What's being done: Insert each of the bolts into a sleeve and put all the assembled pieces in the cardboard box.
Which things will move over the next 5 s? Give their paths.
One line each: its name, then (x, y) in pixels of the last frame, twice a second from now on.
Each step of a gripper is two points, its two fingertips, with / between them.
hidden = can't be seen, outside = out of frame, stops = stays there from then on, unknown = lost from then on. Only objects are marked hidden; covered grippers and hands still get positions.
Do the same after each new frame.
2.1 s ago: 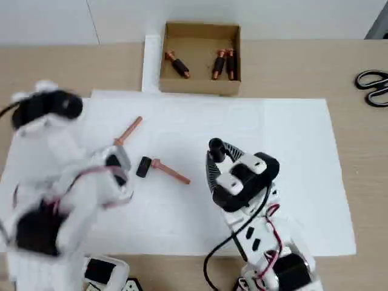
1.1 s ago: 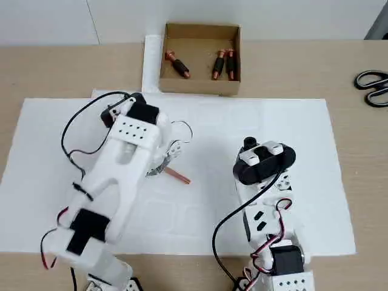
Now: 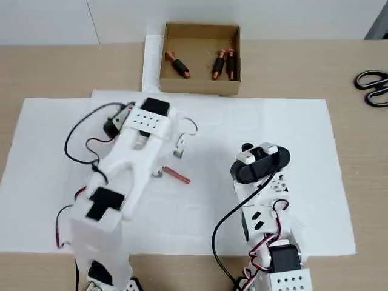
copper bolt: (170, 171) (167, 172) (188, 146) (211, 116) (199, 110) (131, 89) (92, 86) (120, 88) (155, 102) (188, 119) (198, 127)
black sleeve: (248, 151) (248, 151) (248, 150) (239, 150) (226, 148) (231, 147) (232, 145) (234, 139) (219, 144) (204, 149) (203, 144)
left gripper: (156, 176)/(179, 158) (160, 176)/(170, 168) (181, 150)/(188, 143) (206, 119)/(213, 113) (197, 112)/(204, 107) (129, 87)/(139, 83) (90, 86)/(103, 82) (116, 88)/(131, 87) (149, 101)/(166, 101) (181, 116)/(198, 116) (191, 123)/(207, 125)
right gripper: (240, 153)/(254, 149) (240, 153)/(254, 149) (241, 153)/(255, 148) (231, 151)/(245, 145) (218, 148)/(232, 142) (222, 146)/(237, 141) (223, 144)/(238, 138) (225, 139)/(241, 133) (210, 145)/(226, 137) (196, 151)/(210, 142) (195, 145)/(209, 136)

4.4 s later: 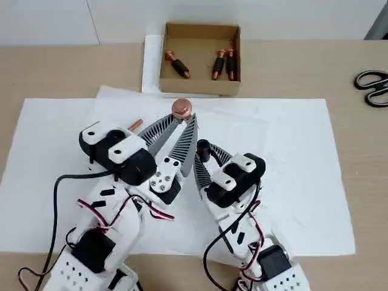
copper bolt: (185, 116) (199, 127) (196, 126) (198, 133) (201, 139) (203, 144) (225, 142) (239, 143) hidden hidden hidden
black sleeve: (204, 150) (203, 144) (203, 144) (203, 144) (203, 145) (203, 146) (225, 144) (239, 146) hidden hidden hidden
left gripper: (178, 113)/(195, 113) (192, 124)/(208, 126) (189, 120)/(204, 122) (192, 128)/(206, 132) (186, 122)/(207, 130) (176, 113)/(207, 127) (138, 101)/(150, 106) (120, 118)/(125, 119) (104, 132)/(108, 133) (92, 128)/(96, 129) (90, 126)/(94, 126)
right gripper: (196, 152)/(210, 143) (195, 145)/(210, 136) (195, 145)/(208, 136) (195, 145)/(208, 136) (195, 146)/(209, 136) (195, 146)/(210, 136) (217, 142)/(231, 135) (231, 143)/(246, 137) (234, 126)/(249, 120) (227, 79)/(241, 74) (216, 46)/(229, 42)

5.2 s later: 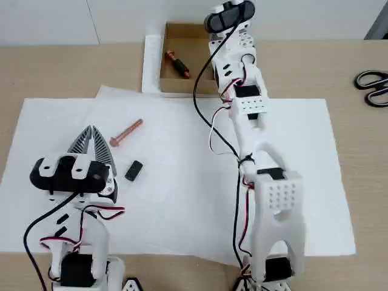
left gripper: (90, 126)/(94, 126) (85, 126)/(89, 126) (81, 126)/(85, 126) (76, 126)/(79, 127) (76, 126)/(79, 127) (75, 129)/(79, 129) (59, 148)/(64, 147) (3, 187)/(7, 184) (1, 194)/(5, 191) stops
right gripper: (212, 40)/(225, 36) (201, 52)/(214, 48) (190, 64)/(202, 59) (190, 55)/(216, 39) (194, 81)/(216, 71) (179, 105)/(200, 97) (156, 137)/(177, 130) (129, 158)/(151, 155) (124, 173)/(145, 175) (128, 165)/(149, 168) (134, 159)/(153, 162)

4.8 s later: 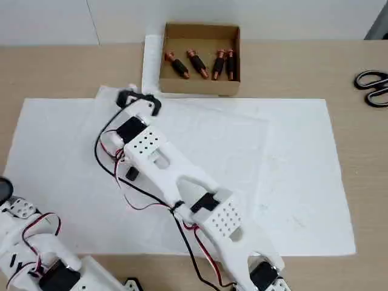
black sleeve: (133, 170) (134, 171) (138, 174) (137, 174) (133, 172) (131, 172) (131, 172) hidden (141, 166) hidden (178, 121)
left gripper: (1, 194)/(5, 191) (1, 194)/(5, 191) (1, 194)/(5, 191) (1, 194)/(5, 191) (1, 194)/(5, 191) (1, 194)/(5, 191) (1, 194)/(5, 191) (1, 194)/(5, 191) (1, 194)/(5, 191) (17, 181)/(22, 179) (66, 164)/(71, 163)
right gripper: (134, 157)/(153, 161) (133, 162)/(153, 166) (131, 167)/(152, 170) (132, 166)/(151, 168) (132, 160)/(148, 162) (130, 153)/(148, 156) (124, 163)/(148, 166) (125, 169)/(145, 172) (133, 163)/(147, 165) (144, 145)/(156, 143) (162, 131)/(175, 125)

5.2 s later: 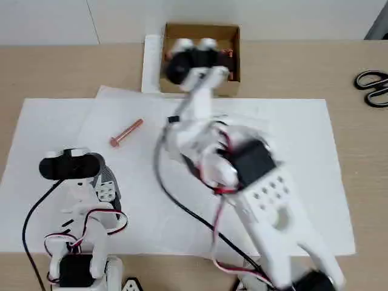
copper bolt: (126, 133) (126, 133) (126, 133) (126, 133) (126, 133) (126, 133) (126, 133) (125, 133) (131, 146) (138, 161) (144, 169)
black sleeve: (178, 121) (236, 130) (235, 142) (235, 150) (233, 160) (233, 160) (236, 160) stops
white paper sheet: (166, 175) (166, 175) (166, 175) (166, 175) (166, 175) (166, 175) (166, 175) (164, 175) (165, 179) (167, 184) (168, 187)
left gripper: (93, 157)/(98, 157) (84, 150)/(89, 150) (85, 160)/(90, 160) (100, 133)/(113, 136) (108, 121)/(120, 126) (114, 124)/(128, 136) (119, 127)/(127, 138) (120, 131)/(125, 139) (124, 144)/(128, 152) (129, 159)/(132, 168) (133, 164)/(134, 175)
right gripper: (172, 128)/(184, 121) (229, 133)/(243, 127) (227, 147)/(242, 141) (228, 156)/(242, 149) (227, 165)/(240, 157) (227, 165)/(240, 157) (230, 164)/(243, 157) stops

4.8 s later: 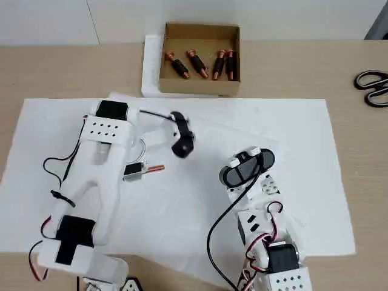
copper bolt: (143, 170) (145, 167) (146, 163) (147, 161) (147, 161) (147, 161) (147, 161) (147, 161) (148, 161) (152, 160) (155, 160)
left gripper: (133, 168)/(134, 178) (133, 159)/(134, 170) (133, 150)/(135, 161) (133, 136)/(138, 149) (134, 128)/(152, 127) (141, 149)/(158, 140) (141, 163)/(156, 147) (136, 170)/(146, 152) (131, 170)/(134, 157) (137, 169)/(140, 156) (141, 168)/(144, 156)
right gripper: (230, 164)/(244, 157) (231, 165)/(244, 158) (232, 166)/(245, 158) (232, 166)/(246, 159) (232, 166)/(246, 159) (232, 166)/(246, 159) (235, 166)/(249, 159) (238, 165)/(252, 159) stops

